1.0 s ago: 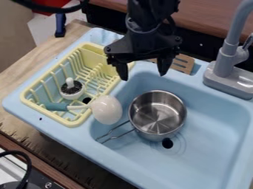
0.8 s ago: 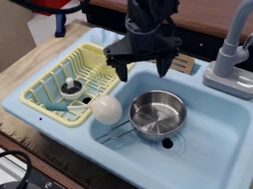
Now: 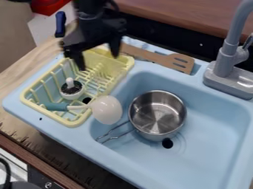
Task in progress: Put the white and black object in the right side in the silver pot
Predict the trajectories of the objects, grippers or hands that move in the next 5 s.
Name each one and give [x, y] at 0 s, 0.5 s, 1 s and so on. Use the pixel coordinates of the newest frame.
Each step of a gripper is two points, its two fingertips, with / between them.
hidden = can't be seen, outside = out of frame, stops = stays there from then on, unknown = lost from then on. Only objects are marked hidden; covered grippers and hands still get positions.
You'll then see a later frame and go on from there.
white and black round brush: [72, 89] [72, 89] [72, 89] [72, 89] [72, 90] [77, 81] [96, 65] [116, 56] [136, 77] [152, 94] [161, 105]
black robot gripper: [82, 70]/[115, 58] [65, 81]/[95, 67] [55, 89]/[81, 74] [60, 91]/[83, 78] [64, 90]/[76, 84] [70, 81]/[81, 76] [89, 65]/[99, 60] [108, 57]/[118, 51] [129, 77]/[140, 71] [146, 93]/[157, 87] [152, 104]/[169, 96]

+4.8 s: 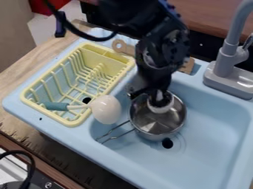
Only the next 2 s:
white and black round brush: [160, 102] [162, 109] [164, 112] stops
black robot gripper: [154, 101]/[165, 96] [149, 109]/[174, 97] [145, 106]/[176, 92] [155, 107]/[191, 101] [161, 109]/[201, 107]

